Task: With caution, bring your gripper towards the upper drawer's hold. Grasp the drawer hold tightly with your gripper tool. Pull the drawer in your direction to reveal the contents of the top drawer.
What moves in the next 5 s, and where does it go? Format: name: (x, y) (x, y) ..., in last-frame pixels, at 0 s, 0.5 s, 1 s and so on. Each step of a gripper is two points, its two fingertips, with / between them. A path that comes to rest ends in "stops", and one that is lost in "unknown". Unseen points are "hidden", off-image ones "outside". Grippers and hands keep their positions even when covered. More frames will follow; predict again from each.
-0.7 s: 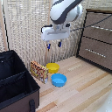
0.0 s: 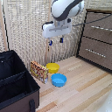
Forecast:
gripper: (61, 42)/(52, 44) (64, 38)/(55, 41) (67, 37)/(59, 43) (70, 37)/(63, 44) (69, 36)/(63, 44) (68, 31)/(62, 40) (74, 25)/(68, 35) (81, 23)/(76, 34) (85, 24)/(81, 35) (93, 23)/(90, 33) (104, 23)/(100, 33)

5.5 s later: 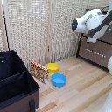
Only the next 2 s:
brown fabric drawer with silver handle: (101, 28) (101, 28) (99, 29) (96, 31) (91, 34)
gripper: (107, 25)/(104, 34) (106, 27)/(105, 30) (103, 29)/(102, 31) (94, 32)/(94, 33) (86, 35)/(86, 37)

